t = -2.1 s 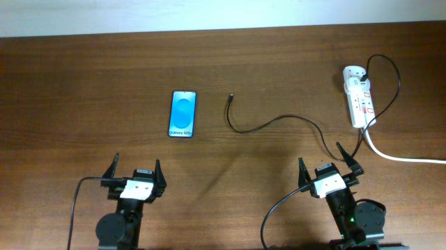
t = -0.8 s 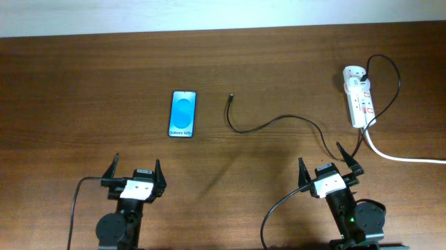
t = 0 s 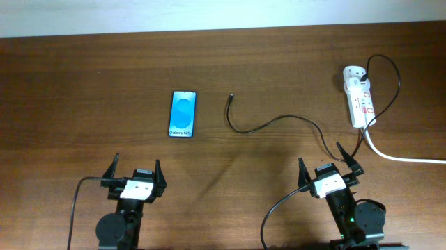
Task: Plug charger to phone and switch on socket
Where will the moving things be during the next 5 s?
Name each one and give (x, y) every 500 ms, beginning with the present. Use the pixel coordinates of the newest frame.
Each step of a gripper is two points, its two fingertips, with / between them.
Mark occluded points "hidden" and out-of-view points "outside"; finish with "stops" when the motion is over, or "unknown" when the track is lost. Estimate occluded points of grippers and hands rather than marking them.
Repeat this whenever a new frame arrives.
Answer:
blue Galaxy smartphone: (183, 114) (183, 114) (183, 114) (183, 114) (183, 114) (183, 114) (183, 114) (186, 114) (197, 115) (208, 116) (218, 119)
robot's left gripper: (118, 156)/(156, 161) (116, 146)/(155, 150) (136, 96)/(170, 104) (161, 81)/(191, 83) (164, 107)/(195, 104) (168, 116)/(197, 116) (170, 114)/(197, 114) (172, 114)/(194, 114) (174, 108)/(197, 108) (194, 119)/(215, 110) (213, 125)/(226, 104)

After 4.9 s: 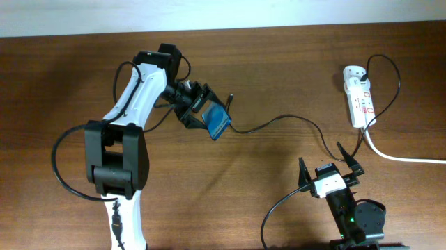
blue Galaxy smartphone: (216, 120) (222, 116) (232, 106) (227, 106) (221, 106) (216, 106) (215, 107) (214, 108) (214, 108) (217, 104) (217, 99)
robot's left gripper: (208, 126)/(223, 107) (217, 126)/(228, 103) (227, 120)/(235, 94) (220, 117)/(226, 92) (215, 120)/(221, 96) (211, 120)/(218, 96) (209, 121)/(216, 97) (209, 122)/(215, 98) (209, 122)/(215, 98) (212, 119)/(218, 94) (213, 113)/(218, 87)

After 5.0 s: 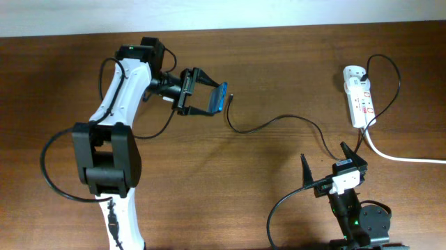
blue Galaxy smartphone: (217, 99) (219, 88) (219, 88) (219, 89) (218, 89) (215, 92) (212, 95) (211, 96) (208, 106) (216, 109) (222, 111)
robot's left gripper: (213, 113)/(218, 87) (214, 104)/(219, 77) (214, 103)/(219, 77) (214, 104)/(219, 77) (214, 104)/(219, 77) (211, 106)/(217, 80) (207, 108)/(214, 83) (206, 109)/(213, 84) (200, 116)/(210, 94) (210, 120)/(222, 98) (216, 122)/(227, 100)
robot's right gripper: (304, 155)/(341, 144) (303, 157)/(340, 145) (302, 158)/(339, 147) (302, 157)/(338, 148) (305, 147)/(341, 138) (298, 138)/(332, 126) (290, 131)/(321, 121) (284, 135)/(310, 126) (271, 108)/(290, 110) (232, 110)/(246, 114) (230, 109)/(236, 112)

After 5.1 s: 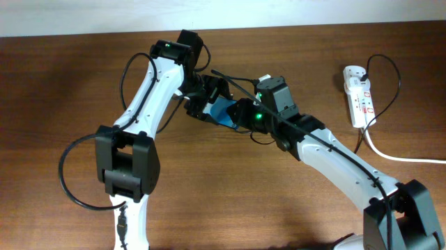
blue Galaxy smartphone: (224, 112) (227, 112) (242, 107) (272, 76) (265, 53) (253, 55) (248, 57) (248, 56) (245, 55) (232, 53) (205, 46)
robot's left gripper: (217, 122)/(229, 100) (219, 122)/(231, 100) (220, 117)/(230, 98) (237, 69)/(244, 51) (242, 62)/(246, 45) (242, 57)/(245, 42) (241, 52)/(244, 43) (242, 49)/(243, 46) (243, 48)/(243, 47) (220, 40)/(220, 39) (204, 40)/(204, 39)
robot's right gripper: (228, 108)/(235, 111) (229, 110)/(231, 111) (241, 114)/(241, 114) (279, 76)/(279, 76) (266, 54)/(266, 55) (254, 59)/(254, 60) (250, 61)/(250, 61) (250, 60)/(250, 60) (250, 58)/(250, 63) (261, 46)/(263, 65) (269, 95)/(283, 102)

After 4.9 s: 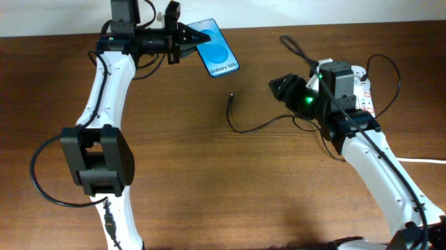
blue Galaxy smartphone: (214, 48) (185, 43) (175, 41) (174, 41) (174, 41) (174, 42) (193, 46) (212, 51) (207, 49) stops
black charger cable: (314, 124) (314, 124) (314, 124) (314, 124) (313, 124) (318, 123) (313, 127) (307, 132) (304, 131) stops
robot's left gripper: (208, 39)/(208, 38) (180, 35)/(179, 34) (168, 33)/(168, 33) (168, 33)/(168, 33) (168, 33)/(168, 33) (169, 33)/(169, 33) (208, 41)/(208, 41) (213, 42)/(213, 41) (198, 38)/(198, 37) stops
robot's right gripper: (272, 83)/(285, 93) (249, 84)/(264, 89) (227, 95)/(238, 98) (225, 98)/(233, 100) (226, 101)/(227, 101) (243, 86)/(243, 86) (238, 104)/(238, 104) (229, 98)/(229, 98) (224, 96)/(224, 96) (221, 92)/(221, 92) (221, 92)/(221, 92)

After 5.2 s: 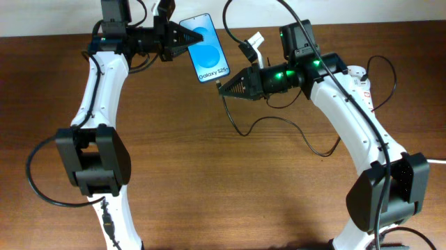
robot's left gripper: (201, 38)/(201, 38) (205, 39)/(205, 39) (205, 39)/(205, 38) (205, 38)/(205, 38) (205, 37)/(205, 37) (205, 36)/(205, 36) (207, 37)/(207, 37) (211, 37)/(211, 37) (213, 40)/(213, 39) (203, 37)/(203, 37) (205, 39)/(205, 38)
robot's right gripper: (221, 92)/(221, 92) (221, 91)/(221, 91) (223, 90)/(223, 90) (224, 90)/(224, 90) (223, 87)/(224, 87) (223, 86)/(223, 86) (222, 89)/(222, 89) (232, 85)/(233, 85) (234, 88)/(234, 88) (231, 93)/(231, 93) (227, 92)/(227, 92)

